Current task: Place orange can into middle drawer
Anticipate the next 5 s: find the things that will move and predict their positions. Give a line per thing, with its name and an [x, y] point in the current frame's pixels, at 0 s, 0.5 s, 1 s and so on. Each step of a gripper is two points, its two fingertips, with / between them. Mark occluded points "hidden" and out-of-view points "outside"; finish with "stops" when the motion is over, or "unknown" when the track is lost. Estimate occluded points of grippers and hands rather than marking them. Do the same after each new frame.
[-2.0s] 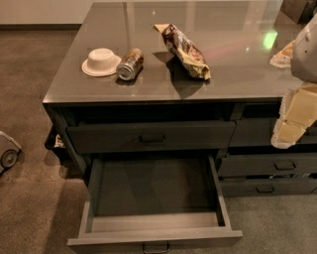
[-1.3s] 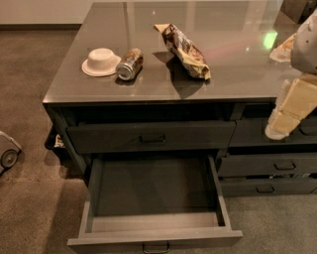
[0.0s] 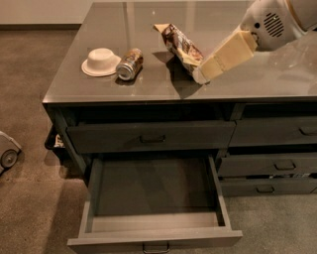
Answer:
robot gripper: [197, 77]/[225, 49] [182, 76]/[209, 55] [151, 74]/[178, 56] [127, 72]/[153, 57] [117, 73]/[141, 57] [117, 71]/[139, 55] [117, 67]/[139, 52] [116, 68]/[136, 53] [115, 69]/[134, 54] [108, 71]/[128, 55] [106, 72]/[126, 56]

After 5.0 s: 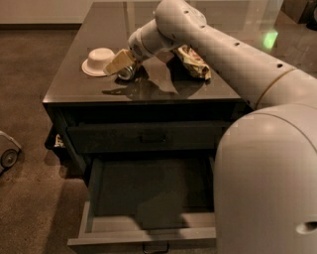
orange can: [130, 64] [130, 64] [128, 64] [126, 63] [123, 62] [130, 58] [137, 55] [148, 69] [149, 80] [151, 90] [148, 112]
robot gripper: [106, 72]/[126, 56] [110, 73]/[128, 57] [112, 73]/[128, 56] [112, 73]/[127, 55] [113, 73]/[126, 54] [120, 72]/[134, 50] [127, 70]/[141, 47] [137, 86]/[153, 59] [139, 98]/[155, 68] [141, 110]/[157, 77] [139, 132]/[155, 99]

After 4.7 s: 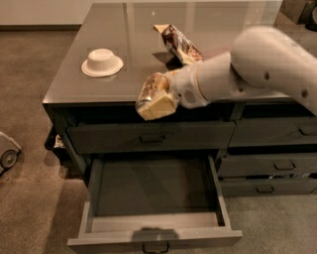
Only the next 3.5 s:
orange can: [152, 94] [147, 121] [142, 148] [136, 172] [128, 181] [123, 187] [120, 191] [118, 193]
robot gripper: [142, 114]/[158, 80] [138, 141]/[153, 109] [133, 167]/[148, 137] [128, 189]/[141, 161] [120, 196]/[133, 171] [114, 200]/[128, 177] [111, 204]/[126, 180] [109, 206]/[125, 182]

